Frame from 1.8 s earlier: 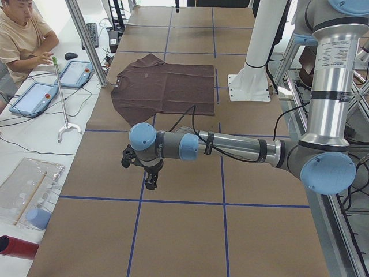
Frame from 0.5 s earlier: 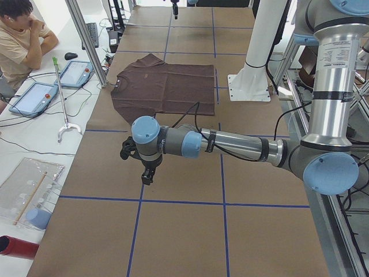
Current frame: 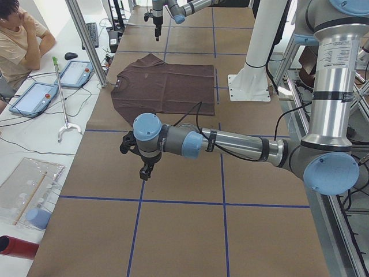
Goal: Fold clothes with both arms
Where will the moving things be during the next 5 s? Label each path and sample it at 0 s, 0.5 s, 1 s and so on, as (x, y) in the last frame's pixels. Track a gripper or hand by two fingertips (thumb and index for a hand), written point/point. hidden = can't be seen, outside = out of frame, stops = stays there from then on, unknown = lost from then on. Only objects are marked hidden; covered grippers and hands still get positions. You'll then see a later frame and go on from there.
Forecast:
hand on the left: (22, 16)/(22, 12) (16, 19)/(14, 16) (14, 21)/(11, 18) (17, 22)/(15, 17) (24, 26)/(27, 25) (26, 31)/(31, 33) (23, 37)/(29, 39) (21, 42)/(27, 45) (25, 43)/(31, 46) (29, 44)/(35, 47) (28, 46)/(35, 49)
hand on the right: (25, 18)/(21, 16) (21, 20)/(17, 17) (19, 21)/(15, 18) (22, 22)/(18, 20) outside outside outside (22, 38)/(19, 38) (26, 40)/(23, 40) (30, 41)/(27, 41) (30, 43)/(28, 44)
robot's left gripper: (148, 176)/(157, 158) (148, 176)/(157, 157) (148, 176)/(158, 158) (148, 176)/(158, 158) (148, 176)/(158, 157) (148, 175)/(158, 157) (148, 172)/(157, 154) (147, 168)/(157, 150) (147, 156)/(156, 139) (137, 137)/(144, 122) (133, 129)/(138, 116)
robot's right gripper: (158, 40)/(160, 35) (148, 49)/(152, 44) (149, 54)/(153, 49) (150, 55)/(153, 51) (152, 54)/(152, 54) (148, 57)/(148, 57) (146, 63)/(146, 63) (144, 66)/(144, 66) (145, 65)/(149, 62) (153, 53)/(158, 50) (161, 44)/(165, 42)

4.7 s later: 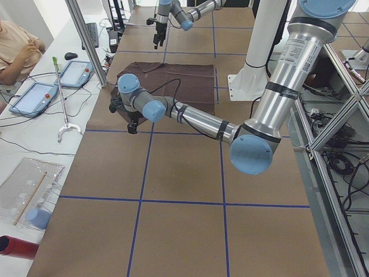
hand on the left: (30, 44)/(37, 47) (27, 47)/(34, 50) (24, 50)/(31, 54) (25, 52)/(31, 55) (28, 53)/(33, 56) (30, 54)/(35, 57) (32, 55)/(37, 58) stops
hand on the right: (31, 42)/(28, 42) (30, 43)/(27, 46) (29, 45)/(27, 49) (29, 46)/(27, 51) (30, 47)/(28, 52) (31, 47)/(29, 53) (31, 48)/(31, 53) stops
robot's left gripper: (135, 132)/(141, 118) (134, 129)/(138, 117) (135, 127)/(138, 118) (134, 127)/(136, 121) (133, 128)/(135, 122) (133, 127)/(134, 123) (132, 114)/(132, 114) (135, 99)/(135, 99) (139, 95)/(139, 95) (143, 94)/(143, 88) (160, 94)/(159, 86)
robot's right gripper: (156, 48)/(161, 46) (162, 43)/(166, 41) (164, 42)/(168, 40) (164, 42)/(168, 40) (164, 42)/(169, 40) (165, 42)/(169, 40) (165, 42)/(169, 40) (165, 42)/(169, 40) (165, 43)/(169, 40) (169, 48)/(173, 46) (189, 61)/(193, 57)

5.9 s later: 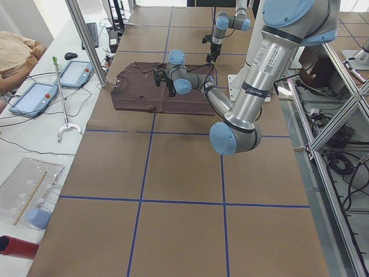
hand on the left: (33, 55)/(37, 59) (33, 55)/(37, 59) (32, 55)/(37, 58) (24, 51)/(29, 54) (9, 44)/(13, 47) (7, 45)/(12, 48) (5, 45)/(10, 48) (3, 44)/(7, 46) (2, 44)/(6, 46) (2, 44)/(6, 46) outside
hand on the right: (32, 50)/(31, 54) (31, 49)/(30, 54) (30, 48)/(29, 53) (23, 46)/(23, 51) (11, 41)/(13, 47) (10, 40)/(13, 48) (8, 40)/(11, 47) (6, 39)/(9, 45) (5, 39)/(9, 45) (5, 39)/(8, 45) (3, 39)/(6, 44)
robot's left gripper: (170, 96)/(168, 87) (172, 96)/(169, 87) (172, 96)/(170, 87) (184, 93)/(182, 84) (209, 108)/(206, 99) (214, 116)/(211, 108) (214, 118)/(211, 111) (213, 114)/(212, 112) (213, 107)/(213, 107) (226, 96)/(226, 96) (231, 90)/(231, 90)
robot's right gripper: (208, 65)/(214, 61) (210, 67)/(215, 63) (211, 67)/(213, 66) (211, 64)/(211, 64) (211, 63)/(211, 63) (211, 63)/(211, 63) (211, 63)/(211, 63) (211, 63)/(211, 63) (211, 62)/(211, 62) (219, 57)/(219, 57) (218, 52)/(219, 52)

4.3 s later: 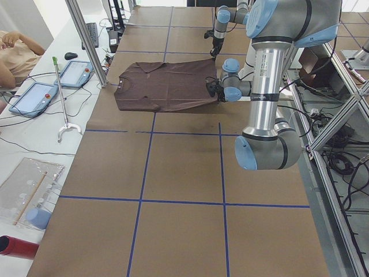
dark brown T-shirt: (167, 86) (168, 86) (169, 86) (166, 87) (161, 87) stops
robot's left gripper: (218, 101)/(218, 100) (234, 93)/(234, 93) (215, 86)/(215, 86) (176, 95)/(176, 95) (152, 101)/(152, 101) (145, 103)/(145, 103) (142, 104)/(141, 102) (142, 104)/(141, 98) (146, 105)/(144, 98) (146, 104)/(145, 96) (146, 102)/(145, 94)
robot's right gripper: (214, 60)/(214, 60) (223, 54)/(223, 53) (206, 54)/(206, 54) (177, 57)/(177, 57) (157, 55)/(157, 55) (151, 57)/(151, 57) (150, 58)/(151, 58) (150, 55)/(154, 53) (171, 59)/(175, 57) (178, 62)/(183, 60) (180, 63)/(184, 61)

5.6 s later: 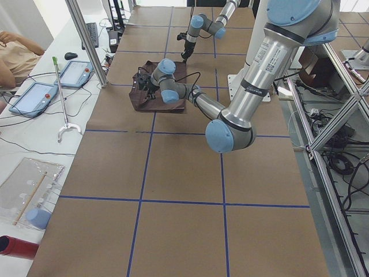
dark brown T-shirt: (159, 87) (179, 78) (186, 76) (193, 75) (198, 74) (198, 74) (198, 74) (196, 76) (192, 78) (184, 82) (175, 85)
robot's left gripper: (146, 98)/(145, 90) (147, 92)/(146, 84) (156, 91)/(155, 83) (173, 96)/(171, 89) (192, 99)/(190, 93) (199, 102)/(197, 96) (199, 103)/(197, 98) (198, 102)/(198, 101) (186, 102)/(185, 101) (156, 101)/(156, 101) (137, 99)/(137, 99)
robot's right gripper: (185, 62)/(185, 62) (209, 56)/(209, 56) (233, 56)/(234, 54) (220, 54)/(224, 49) (210, 51)/(215, 48) (209, 51)/(214, 48) (209, 52)/(214, 48) (209, 52)/(214, 48) (209, 51)/(214, 48) (206, 51)/(212, 49) (201, 57)/(207, 54)

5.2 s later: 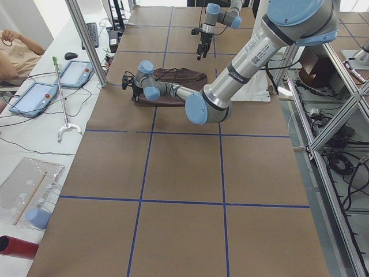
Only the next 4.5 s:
robot's left gripper: (134, 100)/(134, 100) (131, 98)/(131, 94) (134, 100)/(135, 90) (135, 101)/(136, 92) (136, 102)/(136, 92) (136, 103)/(136, 93) (136, 104)/(136, 94) (136, 104)/(136, 95) (136, 101)/(136, 91) (136, 99)/(137, 89)
robot's right gripper: (199, 60)/(204, 57) (195, 66)/(200, 63) (195, 74)/(195, 68) (199, 78)/(198, 73) (201, 79)/(199, 75) (200, 76)/(200, 76) (201, 72)/(201, 72) (202, 72)/(201, 69) (199, 72)/(201, 66) (198, 75)/(203, 71)

